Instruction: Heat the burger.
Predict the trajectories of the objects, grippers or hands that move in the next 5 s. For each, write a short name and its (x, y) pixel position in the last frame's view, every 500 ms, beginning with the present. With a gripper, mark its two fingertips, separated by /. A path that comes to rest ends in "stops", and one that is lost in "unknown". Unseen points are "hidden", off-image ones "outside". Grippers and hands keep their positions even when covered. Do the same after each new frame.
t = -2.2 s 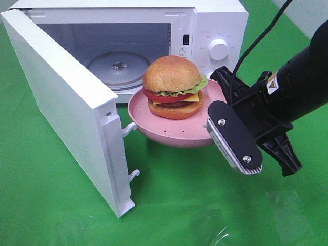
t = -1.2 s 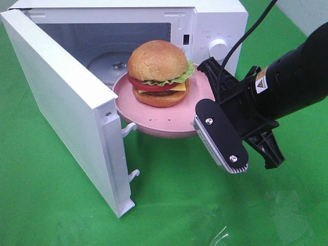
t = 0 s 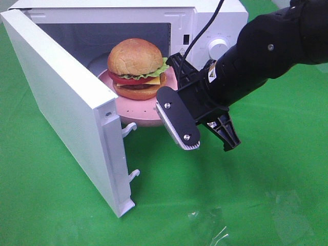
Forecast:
pink plate: (141, 94) (131, 89) (125, 84) (121, 78) (121, 73) (121, 67) (120, 63) (119, 61) (122, 62) stops
burger: (137, 69) (126, 66) (120, 62) (117, 58) (117, 55) (119, 49) (119, 46) (118, 44) (120, 44) stops
right gripper: (167, 96)/(168, 107) (153, 91)/(154, 101) (143, 86)/(145, 96) (135, 81)/(136, 90) (131, 75)/(132, 84) (128, 70)/(129, 79) (125, 68)/(126, 77) (124, 66)/(125, 75) (126, 67)/(127, 76) stops

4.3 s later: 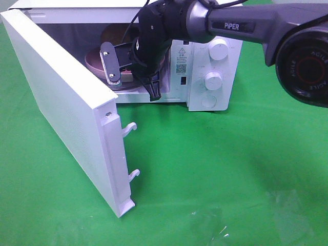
right gripper: (127, 67)/(128, 76) (126, 65)/(127, 77) (126, 64)/(127, 78) (127, 63)/(128, 80) (138, 63)/(140, 88) (149, 64)/(152, 97) (166, 68)/(168, 107) (210, 88)/(202, 125) (253, 107)/(235, 143) (287, 123)/(262, 157) outside

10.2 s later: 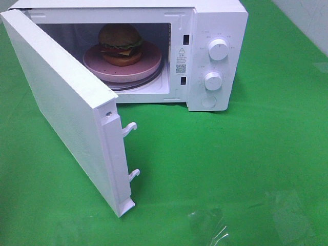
white microwave door: (72, 109) (72, 109) (72, 109) (72, 109) (72, 109) (81, 101) (95, 86) (103, 71) (104, 63) stops
left gripper: outside outside outside outside (9, 87)/(12, 90) (41, 89)/(44, 92) (76, 85)/(80, 88) (106, 73)/(109, 75) (134, 64)/(137, 66) (145, 63)/(149, 65) (126, 68)/(130, 70)

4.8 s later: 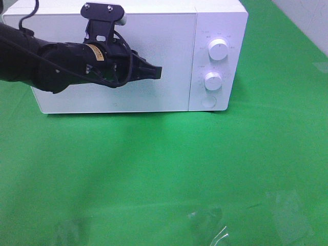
left gripper: (135, 54)/(138, 56) (113, 89)/(116, 91) (76, 91)/(79, 93) outside outside outside outside outside outside outside outside

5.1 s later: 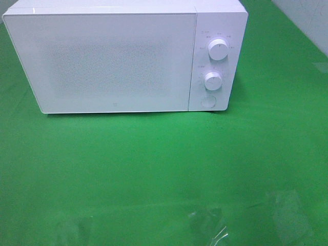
right gripper: outside outside outside (288, 73)/(326, 81) (229, 82)/(266, 86) (210, 80)/(247, 83) (197, 77)/(233, 79) (195, 75)/(230, 77) (195, 77)/(230, 78) (202, 78)/(223, 79) (207, 75)/(220, 85)

